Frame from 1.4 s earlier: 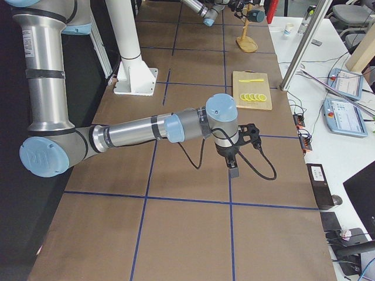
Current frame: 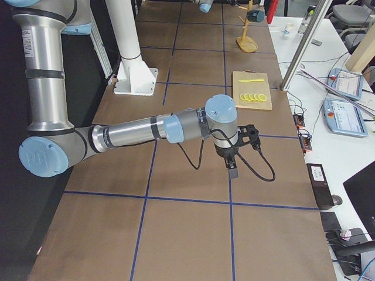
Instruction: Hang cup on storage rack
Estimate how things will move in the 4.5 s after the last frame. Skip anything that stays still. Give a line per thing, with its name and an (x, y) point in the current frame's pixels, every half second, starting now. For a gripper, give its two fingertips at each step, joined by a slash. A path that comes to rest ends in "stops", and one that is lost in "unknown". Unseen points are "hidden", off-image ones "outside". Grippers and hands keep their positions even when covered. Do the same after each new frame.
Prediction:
robot's left gripper: (241, 7)/outside outside outside outside outside/(220, 2) outside/(211, 0) stops
robot's right gripper: (227, 156)/(233, 176) (223, 161)/(227, 181) (217, 167)/(221, 188) (215, 169)/(218, 190) (213, 171)/(215, 192) (209, 175)/(210, 197) (197, 186)/(195, 209) (194, 191)/(191, 214) stops

